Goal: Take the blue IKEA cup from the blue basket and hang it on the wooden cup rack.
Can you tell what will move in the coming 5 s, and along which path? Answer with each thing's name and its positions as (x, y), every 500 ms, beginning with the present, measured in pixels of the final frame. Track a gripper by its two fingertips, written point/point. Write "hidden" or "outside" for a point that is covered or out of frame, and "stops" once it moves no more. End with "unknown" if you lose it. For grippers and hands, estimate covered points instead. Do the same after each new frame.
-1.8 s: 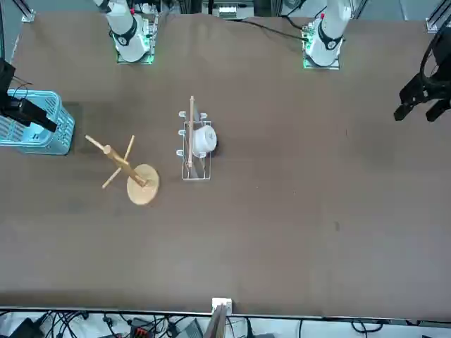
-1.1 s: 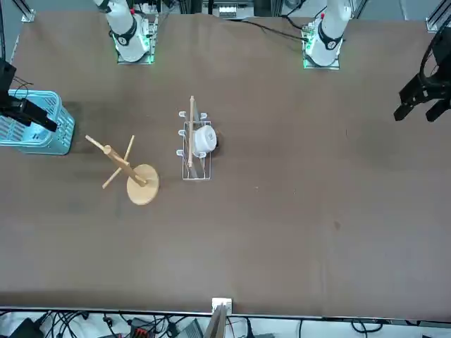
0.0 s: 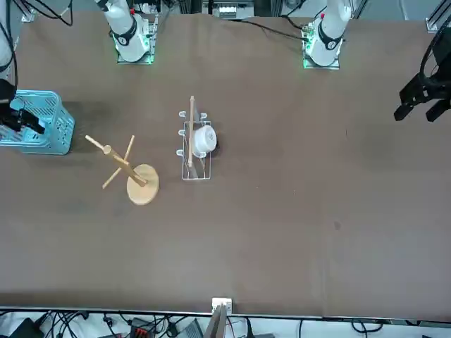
light blue cup: (36, 130) (36, 130) (36, 130) (36, 130) (36, 130) (36, 130) (37, 130) (37, 130) (37, 131) (32, 130) (24, 121)
left gripper: (43, 132)/(18, 130) (40, 121)/(18, 123) (39, 123)/(18, 124) (43, 125)/(22, 128) (48, 127)/(27, 130) (49, 128)/(29, 130) (49, 128)/(30, 131) (49, 128)/(31, 131) (48, 129)/(29, 132) (39, 126)/(19, 130) (26, 112)/(5, 118)

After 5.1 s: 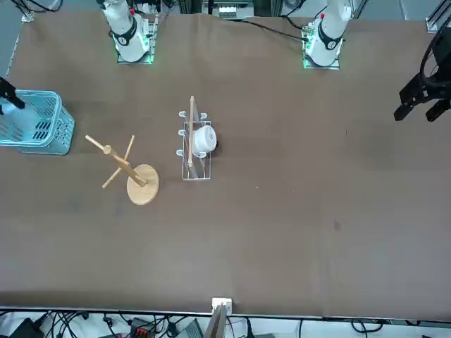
light blue cup: (22, 117) (18, 106) (27, 102) (46, 116) (64, 130) (77, 141) (83, 145) (85, 146) (91, 146) (97, 146) (97, 146)
left gripper: (23, 106)/(2, 113) (16, 94)/(0, 105) (23, 87)/(8, 106) (41, 101)/(29, 122) (59, 116)/(50, 138) (73, 127)/(64, 149) (78, 131)/(70, 153) (81, 132)/(72, 155) (76, 131)/(67, 155) (66, 127)/(55, 151) (55, 111)/(34, 129)

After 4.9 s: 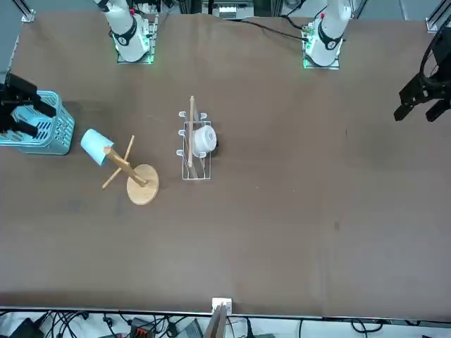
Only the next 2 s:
left gripper: (54, 113)/(36, 133) (56, 106)/(28, 115) (54, 112)/(27, 117) (53, 118)/(25, 119) (52, 125)/(24, 121)

